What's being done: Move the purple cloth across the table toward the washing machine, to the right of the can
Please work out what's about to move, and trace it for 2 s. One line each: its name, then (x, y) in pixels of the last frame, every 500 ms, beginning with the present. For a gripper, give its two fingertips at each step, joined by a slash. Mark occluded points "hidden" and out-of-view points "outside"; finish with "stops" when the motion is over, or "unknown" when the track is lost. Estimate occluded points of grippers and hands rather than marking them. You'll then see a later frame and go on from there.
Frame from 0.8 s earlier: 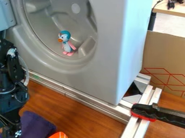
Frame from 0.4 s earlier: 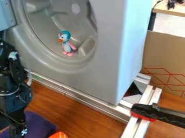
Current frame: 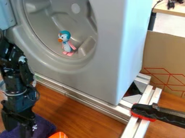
purple cloth: (28, 132) (28, 132) (34, 125) (45, 114) (50, 109)
black robot gripper: (9, 131)/(25, 137) (16, 133)/(32, 137) (27, 124)/(41, 131) (39, 109)/(52, 119) (37, 104)/(53, 113)

